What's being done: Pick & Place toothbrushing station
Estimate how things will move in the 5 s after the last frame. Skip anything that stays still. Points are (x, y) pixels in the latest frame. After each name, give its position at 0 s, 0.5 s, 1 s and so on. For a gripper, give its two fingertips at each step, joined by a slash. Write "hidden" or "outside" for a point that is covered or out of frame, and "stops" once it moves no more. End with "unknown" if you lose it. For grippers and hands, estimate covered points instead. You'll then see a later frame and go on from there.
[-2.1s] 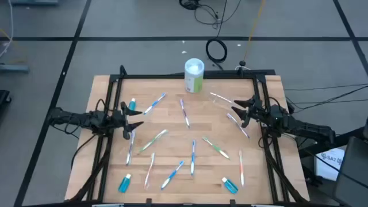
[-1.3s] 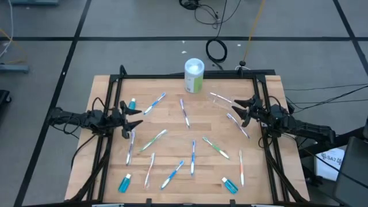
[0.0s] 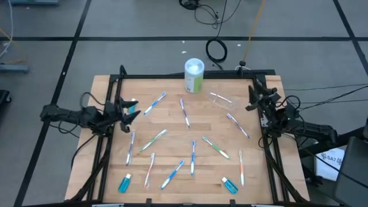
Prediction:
green and white toothbrush: (153, 141) (153, 141) (153, 141) (153, 141) (156, 134) (170, 122) (185, 109) (204, 97) (215, 99) (218, 104) (219, 105)
robot's left gripper: (141, 103)/(143, 112) (158, 122)/(161, 130) (156, 129)/(160, 136) (156, 131)/(159, 135) (165, 129)/(165, 129) (179, 113)/(180, 113) (189, 100)/(189, 101) (211, 90)/(211, 90) (220, 89)/(220, 90) (224, 100)/(224, 100) (224, 101)/(224, 101)
robot's right gripper: (247, 88)/(251, 84) (240, 92)/(244, 87) (238, 93)/(242, 89) (238, 93)/(241, 89) (238, 93)/(241, 89) (238, 93)/(241, 89) (238, 93)/(242, 89) (238, 93)/(242, 89) (235, 97)/(238, 92) (227, 106)/(228, 101) (218, 109)/(219, 103)

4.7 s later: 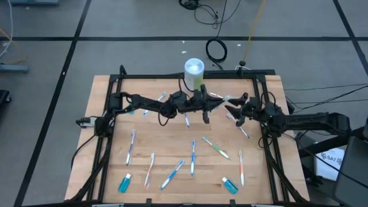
green and white toothbrush: (219, 105) (219, 105) (219, 104) (219, 102) (219, 101) (218, 97) (217, 93) (216, 88) (216, 87) (213, 86) (211, 85)
robot's left gripper: (224, 101)/(224, 101) (224, 101)/(224, 102) (224, 99)/(224, 100) (223, 98)/(224, 98) (223, 97)/(224, 102) (205, 91)/(208, 98) (168, 81)/(170, 87) (157, 85)/(160, 89) stops
robot's right gripper: (225, 107)/(226, 101) (214, 110)/(215, 104) (216, 105)/(216, 101) (216, 102)/(216, 101) (216, 101)/(216, 100) (218, 95)/(218, 94) (214, 89)/(214, 88) (212, 84)/(212, 84) (212, 86)/(213, 85) (210, 86)/(214, 83) (208, 88)/(212, 84)

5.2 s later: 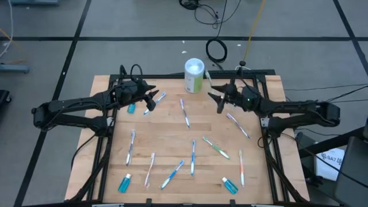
small teal mouthwash bottle: (230, 185) (230, 185) (230, 185) (230, 185) (230, 185) (230, 185) (230, 185) (227, 168) (223, 139) (218, 110) (223, 95)
robot's left gripper: (156, 86)/(159, 90) (156, 86)/(159, 90) (157, 85)/(160, 88) (159, 77)/(162, 81) (159, 77)/(162, 81) (159, 78)/(162, 82) (159, 78)/(162, 82) (159, 78)/(162, 82) (159, 78)/(162, 82) (160, 82)/(163, 87) (161, 91)/(164, 96)
robot's right gripper: (208, 93)/(211, 88) (203, 114)/(204, 107) (201, 152)/(202, 145) (211, 180)/(213, 174) (222, 181)/(226, 177) (222, 182)/(226, 177) (224, 183)/(227, 178) (225, 181)/(226, 178) (212, 168)/(213, 165) (208, 112)/(210, 108) (220, 89)/(223, 87)

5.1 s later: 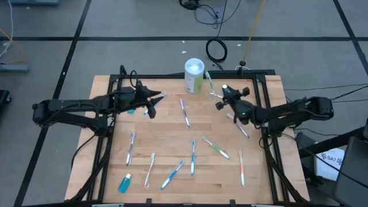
small teal mouthwash bottle: (225, 93) (224, 93) (223, 96) (221, 97) stops
robot's left gripper: (162, 93)/(164, 97) (162, 93)/(164, 97) (162, 93)/(164, 97) (162, 93)/(164, 97) (162, 93)/(164, 97) (160, 96)/(162, 100) (160, 95)/(163, 98) (158, 98)/(162, 100) (156, 99)/(159, 101) (158, 100)/(158, 100) (165, 96)/(165, 96)
robot's right gripper: (223, 88)/(226, 86) (223, 89)/(226, 88) (221, 93)/(224, 91) (219, 94)/(223, 91) (218, 91)/(224, 88) (214, 94)/(218, 88) (204, 97)/(207, 91) stops

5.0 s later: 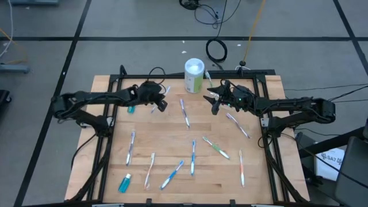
blue and white toothbrush: (160, 100) (175, 100) (178, 106) (183, 109) (185, 110) (185, 110) (193, 107) (216, 96) (223, 95) (229, 94) (234, 93)
robot's left gripper: (165, 96)/(165, 96) (177, 99)/(177, 100) (180, 105)/(180, 106) (185, 109)/(185, 109) (186, 110)/(186, 110) (186, 110)/(186, 110) (184, 106)/(185, 109) (182, 107)/(184, 111) stops
robot's right gripper: (204, 96)/(207, 89) (197, 103)/(198, 97) (192, 106)/(192, 99) (187, 115)/(187, 106) (187, 113)/(187, 107) (186, 109)/(186, 109) (191, 105)/(191, 104) (216, 90)/(217, 90) (233, 85)/(234, 85) (234, 86)/(234, 86) (234, 90)/(236, 89)

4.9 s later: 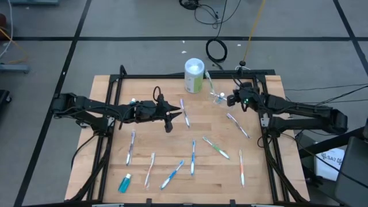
robot's left gripper: (181, 109)/(182, 113) (181, 108)/(182, 111) (170, 101)/(172, 104) (162, 97)/(164, 100) (160, 97)/(167, 101) (172, 106)/(176, 110) (156, 127)/(160, 131) (132, 138)/(138, 143) (126, 139)/(132, 144) (128, 140)/(134, 143) (129, 140)/(132, 142)
robot's right gripper: (233, 91)/(235, 90) (233, 87)/(236, 86) (227, 86)/(231, 84) (226, 87)/(230, 84) (224, 86)/(229, 83) (224, 86)/(229, 83) (224, 86)/(229, 83) (224, 87)/(229, 84) (222, 89)/(227, 85) stops

